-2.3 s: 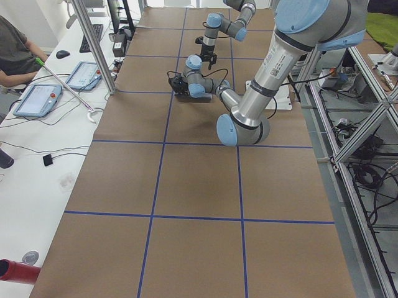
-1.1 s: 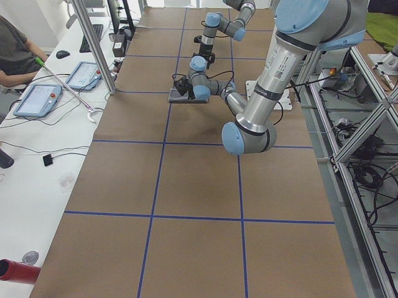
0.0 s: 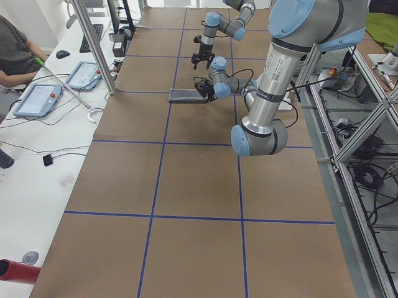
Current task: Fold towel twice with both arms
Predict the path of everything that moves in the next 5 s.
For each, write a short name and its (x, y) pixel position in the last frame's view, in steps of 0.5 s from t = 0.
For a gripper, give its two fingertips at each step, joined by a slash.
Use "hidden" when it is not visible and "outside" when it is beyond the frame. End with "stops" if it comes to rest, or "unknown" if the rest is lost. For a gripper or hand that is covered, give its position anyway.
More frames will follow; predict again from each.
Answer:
grey towel: (188, 96) (188, 96) (188, 96) (188, 96) (192, 96) (198, 96) (203, 96) (205, 96) stops
robot's left gripper: (207, 102)/(204, 98) (208, 103)/(204, 98) (207, 103)/(205, 100) (206, 100)/(206, 100) (206, 95)/(206, 95) (216, 91)/(216, 91) (222, 94)/(222, 94) (224, 99)/(224, 99) (225, 102)/(225, 101) stops
robot's right gripper: (195, 71)/(207, 70) (194, 69)/(205, 69) (193, 69)/(204, 68) (193, 69)/(204, 68) (193, 69)/(204, 68) (193, 68)/(204, 67) (192, 67)/(204, 67) (192, 67)/(204, 67) (189, 65)/(201, 64) (187, 61)/(198, 60) (186, 60)/(198, 60)

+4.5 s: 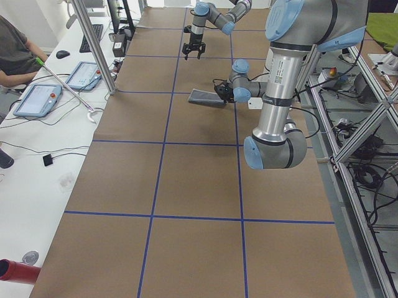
grey towel: (207, 97) (206, 97) (206, 97) (205, 97) (201, 95) (198, 95) (197, 95) stops
robot's left gripper: (225, 102)/(225, 102) (225, 103)/(225, 103) (222, 96)/(222, 96) (210, 91)/(210, 91) (201, 88)/(201, 87) (194, 86)/(194, 86) (188, 86)/(188, 86) (187, 89)/(186, 89) (184, 90)/(184, 90) (186, 94)/(179, 84) (186, 93)/(178, 83)

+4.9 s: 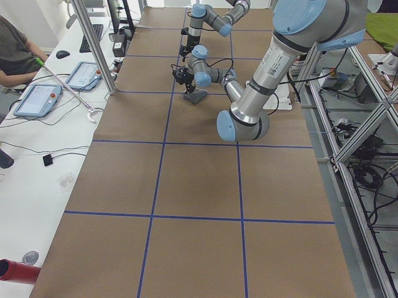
robot's left gripper: (186, 93)/(178, 83) (190, 95)/(182, 85) (192, 100)/(184, 90) (191, 99)/(183, 89) (192, 101)/(183, 90) (193, 106)/(184, 95) (193, 110)/(184, 99) stops
robot's right gripper: (184, 63)/(196, 62) (182, 61)/(194, 60) (182, 60)/(193, 59) (182, 60)/(193, 60) (183, 65)/(195, 64) (181, 76)/(192, 76) (181, 81)/(189, 80) (181, 87)/(187, 85) (182, 89)/(186, 87) stops

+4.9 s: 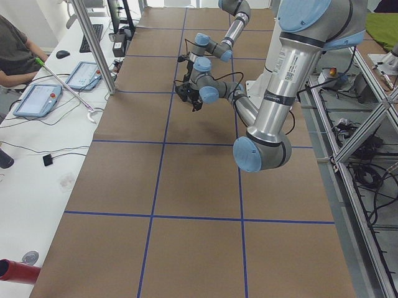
robot's right gripper: (185, 90)/(188, 88) (185, 90)/(188, 89) (186, 90)/(188, 89) (187, 90)/(187, 90) (189, 88)/(189, 88) (191, 86)/(191, 86) (193, 87)/(193, 87) (192, 87)/(192, 87) (190, 87)/(194, 84) (192, 88)/(196, 85) (195, 89)/(198, 87)

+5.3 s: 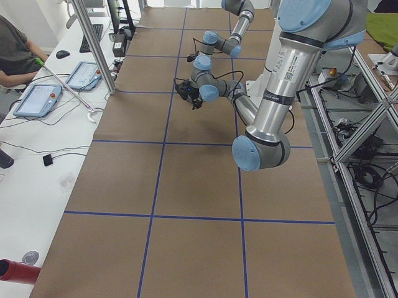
robot's left gripper: (193, 109)/(185, 97) (193, 108)/(185, 97) (193, 108)/(185, 97) (193, 108)/(185, 96) (193, 107)/(185, 95) (193, 106)/(185, 95) (193, 106)/(185, 95) (191, 98)/(182, 87) (188, 93)/(182, 86) (187, 93)/(187, 93) (190, 96)/(190, 96)
robot's right gripper: (196, 89)/(199, 87) (198, 89)/(198, 88) (198, 88)/(198, 88) (195, 86)/(195, 86) (193, 86)/(193, 85) (191, 87)/(191, 87) stops

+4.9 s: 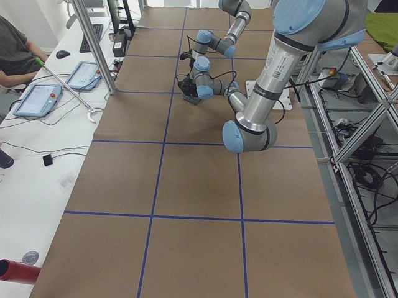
robot's left gripper: (190, 96)/(190, 96) (191, 98)/(191, 98) (192, 102)/(192, 102) (193, 104)/(193, 104) (195, 99)/(195, 99) (194, 100)/(194, 100) (194, 103)/(194, 103) (194, 104)/(194, 104) (195, 103)/(194, 103) (194, 100)/(194, 100) (193, 93)/(193, 93)
robot's right gripper: (190, 87)/(190, 87) (190, 87)/(190, 87) (190, 87)/(190, 87) (190, 87)/(190, 87) (190, 87)/(190, 87) (190, 87)/(190, 87) (190, 87)/(190, 87) (190, 86)/(190, 86) (190, 85)/(191, 85) (186, 82)/(191, 79) (179, 70)/(186, 68)

